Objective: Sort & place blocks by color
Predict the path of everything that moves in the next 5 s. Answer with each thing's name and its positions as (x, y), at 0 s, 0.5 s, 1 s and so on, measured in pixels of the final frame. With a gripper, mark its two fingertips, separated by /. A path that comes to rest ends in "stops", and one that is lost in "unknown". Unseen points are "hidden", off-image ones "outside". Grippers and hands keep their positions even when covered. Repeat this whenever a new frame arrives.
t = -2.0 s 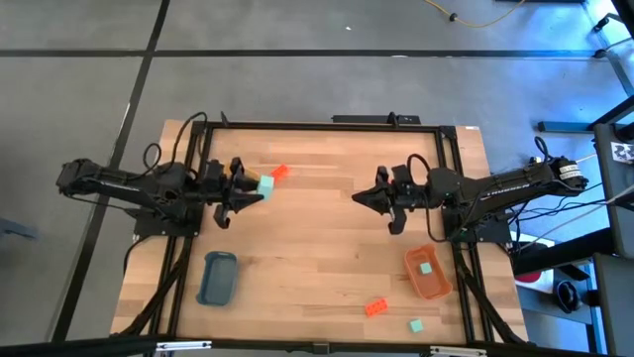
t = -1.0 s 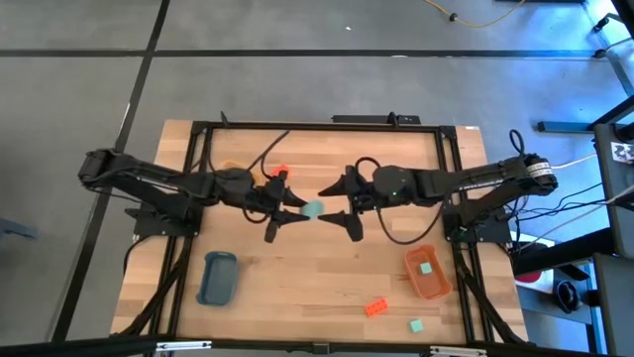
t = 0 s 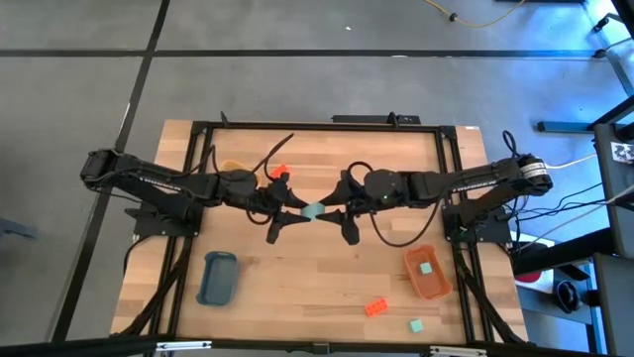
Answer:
teal cube: (313, 211) (312, 212) (338, 213) (352, 222) (348, 219) (393, 253) (425, 267) (422, 264) (419, 261) stops
robot's left gripper: (312, 210)/(311, 218) (312, 209)/(311, 219) (292, 188)/(291, 201) (272, 178)/(269, 192) (271, 186)/(271, 191) (267, 185)/(267, 185) stops
robot's right gripper: (316, 218)/(316, 207) (316, 219)/(316, 210) (346, 219)/(346, 209) (354, 223)/(354, 215) (353, 222)/(352, 214) (395, 258)/(396, 250) (428, 284)/(432, 277) (420, 268)/(425, 261) (415, 264)/(421, 256) (427, 268)/(432, 258) (362, 221)/(367, 210)

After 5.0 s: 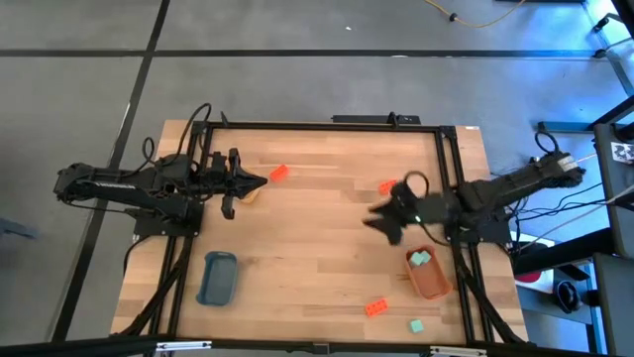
robot's left gripper: (267, 181)/(267, 181) (267, 182)/(267, 182) (267, 183)/(267, 183) (273, 171)/(273, 175) (274, 148)/(280, 156) (275, 150)/(281, 157) (275, 159)/(283, 167) (278, 166)/(287, 176) (277, 172)/(285, 182) (278, 171)/(282, 176) (285, 180)/(285, 187)
robot's right gripper: (362, 221)/(367, 210) (350, 192)/(352, 174) (351, 196)/(351, 195) stops

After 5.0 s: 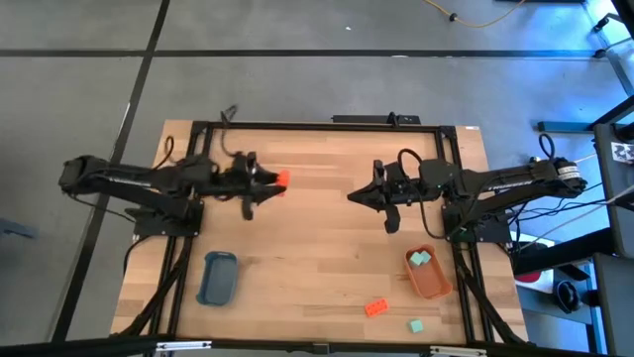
red-orange studded brick: (282, 182) (278, 185) (275, 188) (273, 194) (263, 216) hidden hidden hidden hidden (221, 267) (221, 267)
robot's left gripper: (287, 179)/(287, 186) (280, 185)/(279, 193) (280, 186)/(279, 194) (280, 188)/(279, 197) (260, 221)/(257, 230) (223, 264)/(217, 272) (222, 264)/(219, 272) (225, 261)/(223, 269) (222, 260)/(219, 275) (228, 255)/(224, 270) (278, 194)/(277, 210)

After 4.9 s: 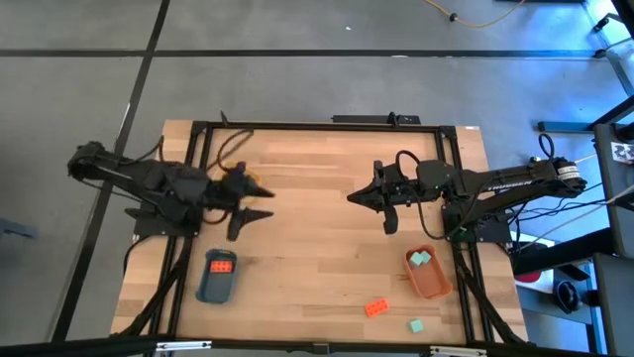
robot's left gripper: (273, 198)/(272, 215) (288, 186)/(285, 199) (288, 181)/(286, 195) (285, 189)/(284, 191) (278, 195)/(278, 195) stops
robot's right gripper: (348, 198)/(348, 198) (348, 199)/(348, 199) (348, 199)/(348, 199) (348, 199)/(348, 199) (348, 199)/(348, 198) (348, 199)/(348, 198) (347, 194)/(347, 191) (347, 192)/(347, 184) (347, 191)/(349, 184) (355, 190)/(359, 187) (360, 192)/(366, 189)

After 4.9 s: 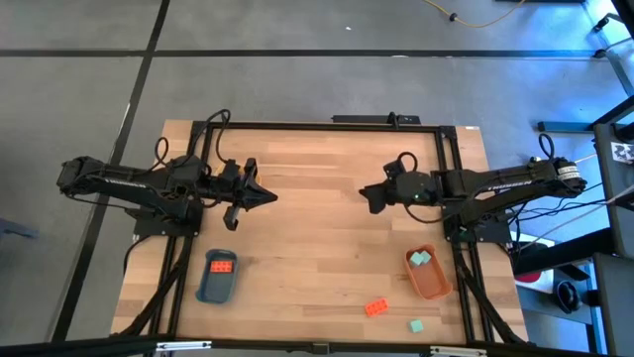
red-orange studded brick: hidden (388, 186) (388, 186) (388, 186) (389, 187) (389, 188) (389, 188) (383, 188) (360, 200) (352, 203) (351, 203)
robot's left gripper: (277, 198)/(277, 198) (278, 196)/(278, 196) (278, 195)/(278, 195) (279, 193)/(279, 193) (279, 192)/(279, 192) (279, 191)/(279, 191) (279, 190)/(279, 190) (277, 186)/(277, 186) (278, 192)/(278, 192) (279, 191)/(279, 191) (285, 179)/(285, 186)
robot's right gripper: (360, 191)/(365, 189) (370, 193)/(380, 191) (377, 189)/(392, 192) (384, 180)/(395, 190) (382, 183)/(392, 194) (382, 185)/(390, 196) (381, 187)/(391, 195) (379, 192)/(387, 192) (353, 214)/(354, 207) stops

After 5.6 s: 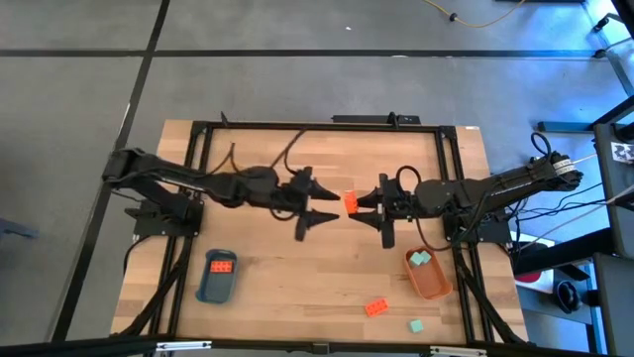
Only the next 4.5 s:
red-orange studded brick: (351, 203) (353, 204) (353, 204) (352, 204) (352, 204) (347, 201) (318, 200) (262, 204) (255, 202) (227, 257)
robot's left gripper: (339, 199)/(338, 216) (350, 198)/(349, 216) (353, 193)/(352, 210) (355, 194)/(354, 211) (363, 196)/(363, 213) (363, 202)/(362, 212) (336, 194)/(336, 204) (275, 198)/(274, 207) (265, 196)/(264, 205) (236, 255)/(233, 264)
robot's right gripper: (349, 215)/(349, 206) (349, 216)/(349, 206) (349, 217)/(349, 206) (349, 217)/(349, 207) (349, 218)/(349, 207) (349, 217)/(349, 207) (365, 214)/(366, 196) (355, 218)/(354, 198) stops

